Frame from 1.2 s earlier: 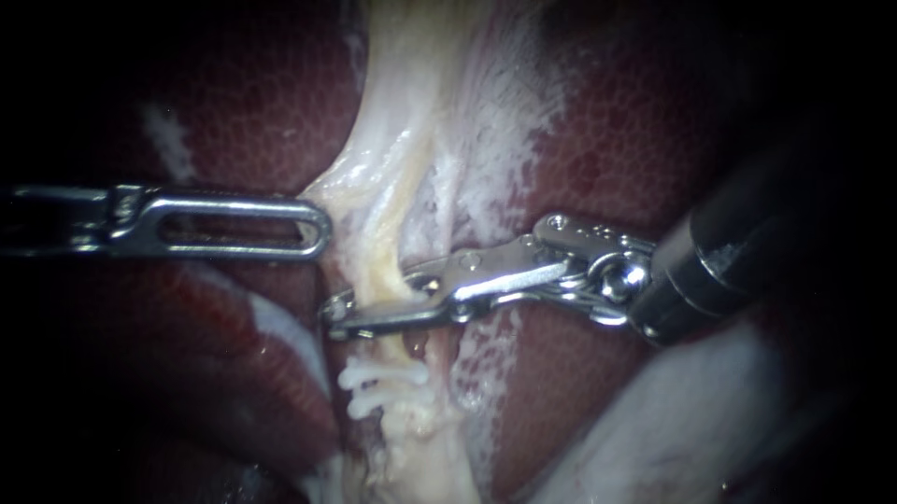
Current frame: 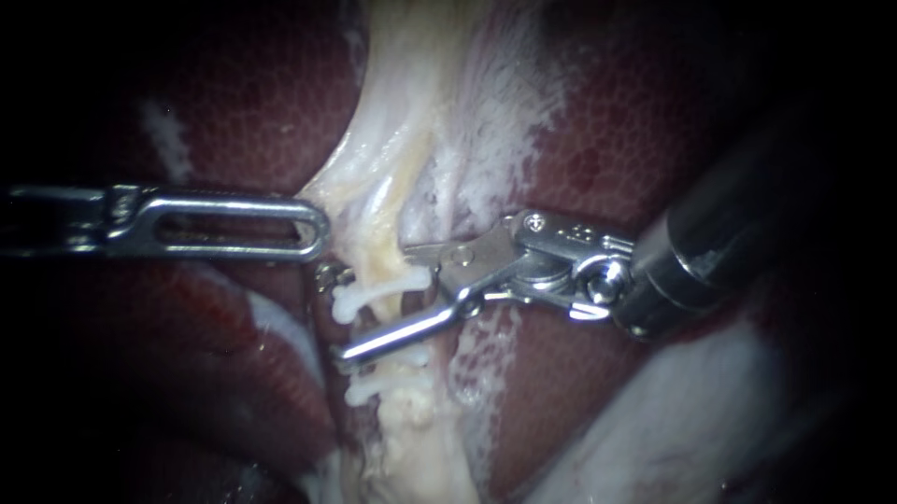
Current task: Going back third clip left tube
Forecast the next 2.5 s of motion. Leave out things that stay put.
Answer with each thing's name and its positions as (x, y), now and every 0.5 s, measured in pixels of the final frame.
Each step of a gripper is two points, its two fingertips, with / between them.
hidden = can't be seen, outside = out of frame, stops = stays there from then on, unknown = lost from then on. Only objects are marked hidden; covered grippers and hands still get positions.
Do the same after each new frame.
white surgical clip: (381, 293) (383, 295) (386, 297) (387, 298) (395, 298) (408, 298)
yellowish tissue tube: (381, 266) (384, 269) (388, 272) (390, 274) (397, 276) (409, 277)
left gripper: (328, 232)/(324, 223) (329, 233)/(325, 224) (330, 235)/(326, 225) (331, 235)/(327, 225) (343, 239)/(338, 228) (359, 244)/(353, 232)
right gripper: (321, 272)/(339, 358) (388, 259)/(407, 350) (456, 247)/(475, 341) (515, 230)/(535, 327) (545, 216)/(567, 314) (549, 216)/(570, 315)

